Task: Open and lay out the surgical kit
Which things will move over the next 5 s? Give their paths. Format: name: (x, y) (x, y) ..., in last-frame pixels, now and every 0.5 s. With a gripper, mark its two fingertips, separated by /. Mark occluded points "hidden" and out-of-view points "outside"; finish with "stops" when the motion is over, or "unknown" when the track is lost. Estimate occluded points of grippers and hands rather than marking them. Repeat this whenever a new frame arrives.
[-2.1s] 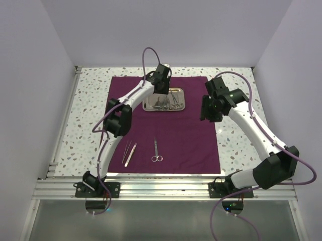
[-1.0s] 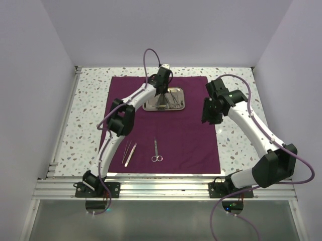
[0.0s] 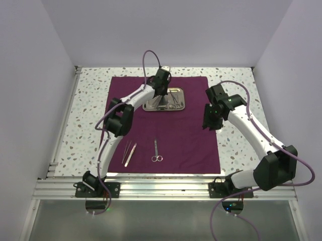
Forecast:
broad steel tweezers: (156, 102) (156, 102) (156, 102) (156, 103) (153, 103) (151, 101) (143, 114) (137, 125) (130, 145) (126, 156) (126, 156)
steel scissors: (175, 100) (175, 100) (175, 100) (175, 100) (175, 100) (175, 100) (175, 100) (175, 100) (173, 100) (171, 100) (168, 100)
robot's left gripper: (163, 93)/(163, 93) (161, 89)/(161, 89) (152, 91)/(160, 93) (153, 96)/(160, 98) (154, 96)/(155, 96) (154, 93)/(154, 93) (145, 89)/(145, 89) (140, 118)/(140, 118) (133, 134)/(133, 134) (126, 149)/(132, 149) (122, 146)/(136, 146)
robot's right gripper: (204, 128)/(210, 129) (205, 127)/(209, 128) (200, 125)/(211, 127) (201, 126)/(212, 128) (200, 125)/(210, 127) (193, 116)/(205, 118) (180, 103)/(190, 104) (173, 102)/(182, 102) (175, 103)/(179, 103) (175, 103)/(179, 103) (174, 100)/(174, 100)

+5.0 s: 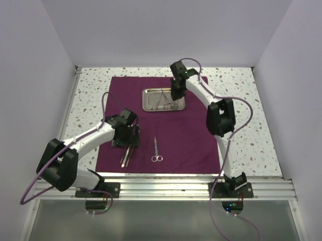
robot's left gripper: (122, 146)/(136, 146) (122, 143)/(137, 143) (121, 145)/(135, 144) (119, 145)/(133, 145) (118, 145)/(133, 144) (118, 144)/(133, 144) (120, 140)/(135, 140) (120, 139)/(135, 139) (119, 143)/(133, 143) (119, 143)/(133, 143) (121, 139)/(135, 140)
robot's right gripper: (174, 100)/(174, 100) (165, 95)/(177, 96) (161, 95)/(171, 95) (165, 97)/(169, 97) (166, 97)/(166, 97) (166, 88)/(166, 88) (162, 107)/(171, 108) (168, 90)/(178, 92) (171, 95)/(180, 96) (175, 92)/(176, 92) (173, 91)/(173, 91)

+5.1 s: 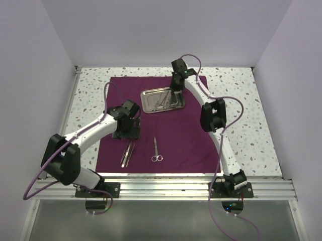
steel scissors: (171, 99) (172, 100) (164, 146) (158, 149) stops
steel scalpel handle: (161, 108) (161, 108) (161, 108) (161, 108) (159, 108) (157, 106) (156, 104) (153, 103) (153, 103) (165, 108) (187, 136)
robot's left gripper: (121, 138)/(136, 138) (123, 132)/(138, 133) (120, 111)/(137, 110) (134, 101)/(150, 99) (148, 92)/(159, 91) (147, 92)/(155, 92) (153, 93)/(156, 93) (150, 92)/(150, 92) (151, 93)/(151, 93) (164, 93)/(164, 93) (192, 131)/(192, 131)
robot's right gripper: (172, 91)/(173, 91) (174, 88)/(174, 89) (162, 136)/(162, 136) (162, 127)/(177, 128) (190, 127)/(206, 126) (193, 126)/(211, 127) (204, 130)/(222, 131) (206, 133)/(225, 134) (200, 130)/(218, 131) (201, 126)/(219, 127) (218, 126)/(238, 130)

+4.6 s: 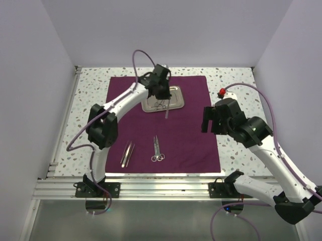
ring-handled forceps: (163, 101) (163, 101) (163, 101) (163, 101) (162, 101) (160, 101) (158, 101) (156, 99) (158, 107) (164, 140) (165, 145)
steel scalpel handle: (168, 109) (191, 142) stops
steel scalpel handle: hidden (158, 92) hidden (158, 94) (157, 96) (155, 99) (152, 101) (150, 102) stops
robot's left gripper: (170, 98)/(170, 98) (193, 130)/(194, 130) (186, 104)/(196, 103) (158, 89)/(167, 89) (161, 88)/(170, 90) (157, 89)/(161, 90) (159, 91)/(159, 91) (157, 90)/(158, 90) (155, 93)/(155, 93) (164, 127)/(164, 127) (157, 124)/(166, 124)
robot's right gripper: (203, 125)/(221, 126) (219, 127)/(239, 131) (220, 127)/(240, 131) (217, 127)/(237, 132) (216, 129)/(236, 134) (216, 129)/(236, 133) (215, 128)/(235, 132) (215, 128)/(235, 133) (216, 128)/(235, 133) (215, 132)/(235, 135) (216, 133)/(236, 137)

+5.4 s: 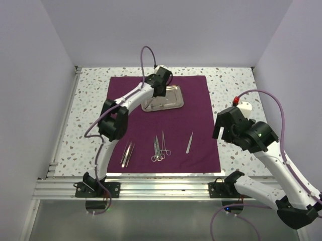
steel scalpel handle: (150, 102) (150, 102) (150, 102) (149, 102) (149, 102) (149, 102) (148, 101) (149, 101) (170, 116) (182, 135) (183, 140)
robot's left gripper: (152, 93)/(160, 93) (149, 91)/(157, 93) (143, 92)/(149, 93) (151, 90)/(159, 90) (151, 93)/(158, 94) (145, 91)/(151, 91) (149, 92)/(149, 92) (151, 92)/(151, 92) (170, 103)/(170, 103) (188, 126)/(188, 126) (186, 120)/(198, 121)

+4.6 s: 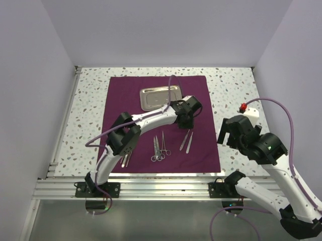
steel tray: (162, 98) (162, 98) (161, 98) (160, 98) (155, 98) (155, 98) (155, 98) (155, 99) (154, 99) stops
robot's left gripper: (186, 128)/(191, 128) (183, 108)/(194, 110) (162, 91)/(172, 94) (162, 90)/(172, 93) (151, 88)/(159, 89) (151, 90)/(152, 91) (145, 91)/(153, 91) (157, 98)/(165, 99) (161, 101)/(169, 101) (159, 101)/(165, 101) (153, 102)/(154, 102)
robot's right gripper: (222, 136)/(242, 141) (221, 136)/(241, 141) (219, 138)/(239, 142) (216, 137)/(236, 140) (215, 136)/(234, 139) (214, 135)/(233, 138) stops

